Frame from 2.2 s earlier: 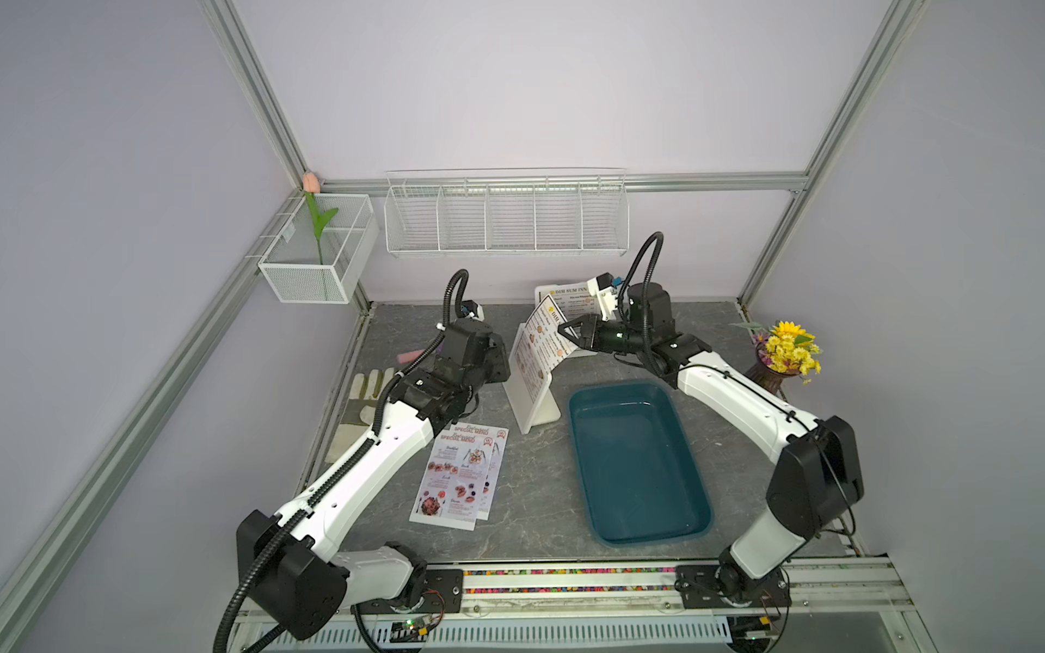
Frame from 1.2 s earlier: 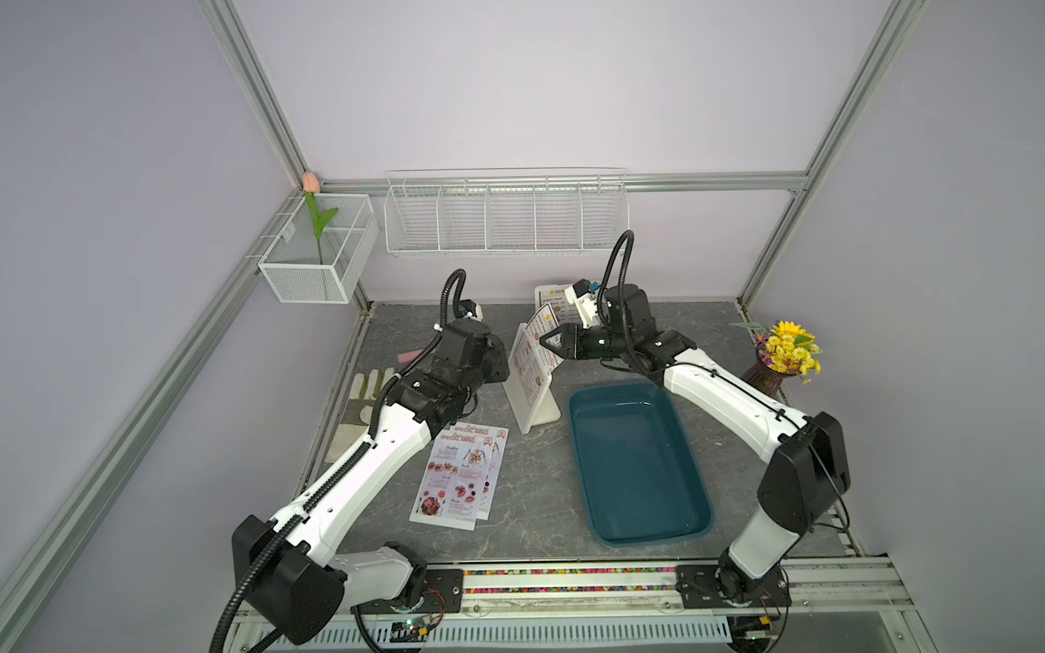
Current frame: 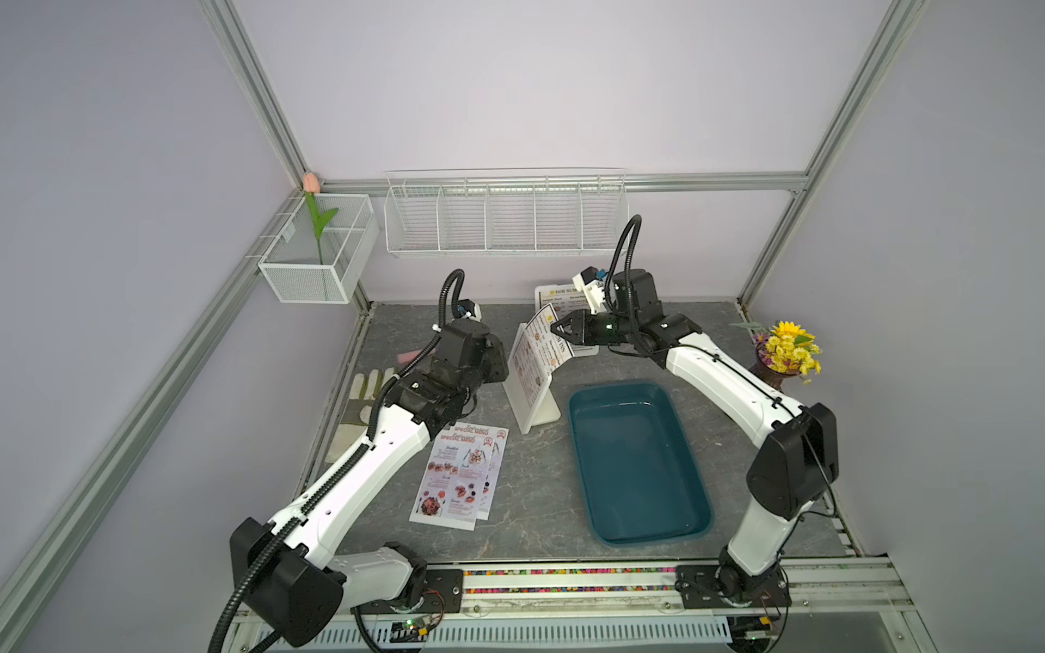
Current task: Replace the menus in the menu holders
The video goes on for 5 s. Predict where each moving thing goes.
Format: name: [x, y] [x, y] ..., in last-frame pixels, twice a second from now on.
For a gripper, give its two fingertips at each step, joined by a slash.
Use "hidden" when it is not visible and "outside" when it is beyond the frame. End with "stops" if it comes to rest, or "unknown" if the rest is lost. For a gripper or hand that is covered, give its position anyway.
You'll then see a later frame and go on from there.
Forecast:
dim sum menu sheet: [539, 351] [539, 351] [537, 354] [533, 360] [533, 361] [533, 360] [532, 364] [530, 370] stops
right gripper: [550, 326]/[552, 331] [552, 324]/[553, 329] [547, 320]/[549, 325] [542, 328]/[544, 333] [542, 328]/[544, 333] [544, 326]/[545, 331] [539, 329]/[541, 334] [535, 334]/[537, 339] stops

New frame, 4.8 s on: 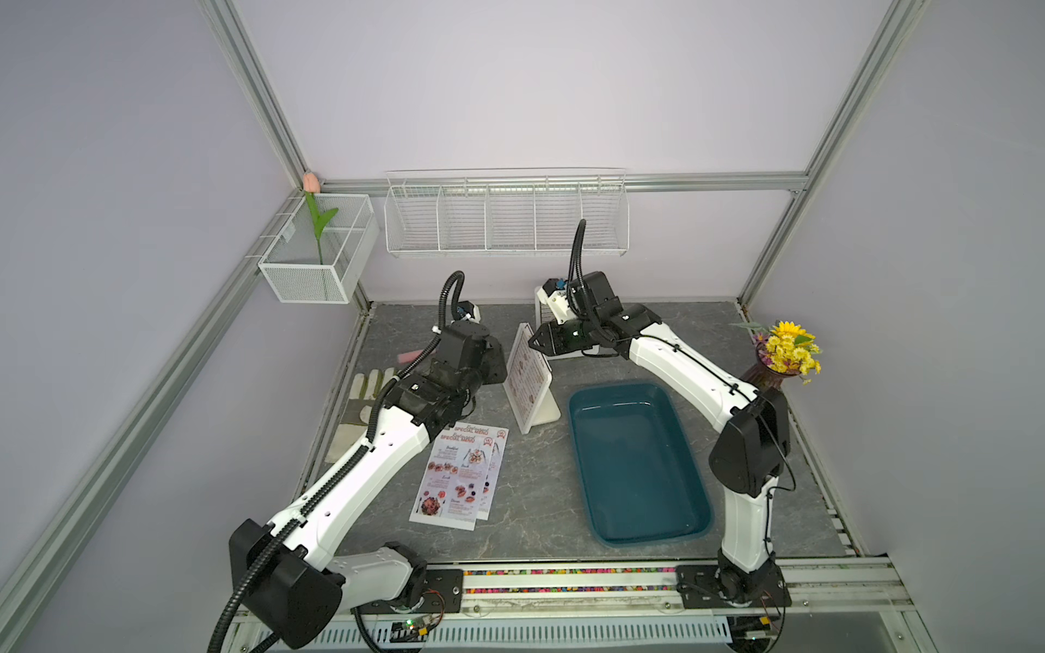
right gripper: [527, 341]/[529, 346] [537, 338]/[539, 343] [534, 340]/[536, 344] [535, 340]/[537, 344] [533, 340]/[535, 344] [532, 340]/[533, 344] [531, 340]/[532, 345] [531, 342]/[533, 347] [535, 353]/[539, 359] [529, 373]/[535, 380] [526, 366]/[531, 372]

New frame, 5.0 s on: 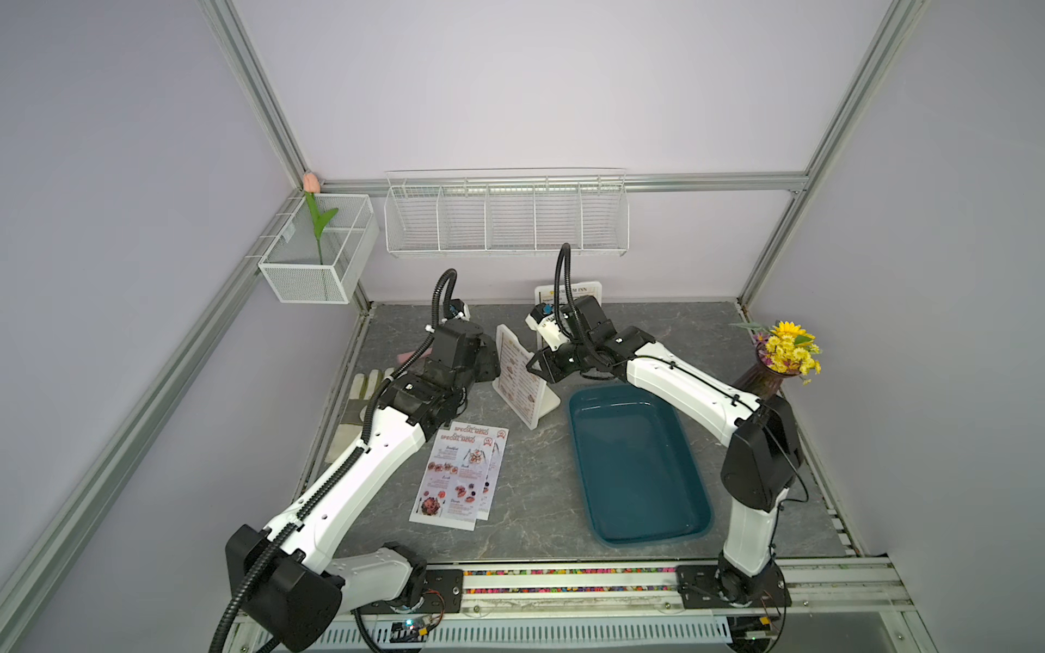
dim sum menu sheet: [518, 377] [506, 391] [501, 398] [498, 388] [498, 378] [501, 370] [503, 362] stops
clear menu holder with white base: [522, 380] [509, 393] [501, 400] [499, 390] [499, 379] [501, 371] [503, 362] stops
left gripper: [491, 364]/[500, 375] [489, 366]/[498, 377] [490, 379]/[499, 389] [505, 407]/[517, 413] [511, 408]/[524, 413] [511, 396]/[524, 401] [511, 385]/[524, 390] [509, 380]/[522, 385] [459, 376]/[473, 378] [411, 374]/[428, 374] [417, 383]/[430, 382]
right gripper: [526, 366]/[531, 372] [510, 364]/[516, 370] [506, 362]/[514, 370] [548, 337]/[563, 352] [568, 330]/[585, 348] [572, 335]/[589, 353] [576, 340]/[593, 358] [580, 342]/[597, 360] [626, 361]/[635, 380] [671, 380]/[673, 400] [678, 387]/[676, 408]

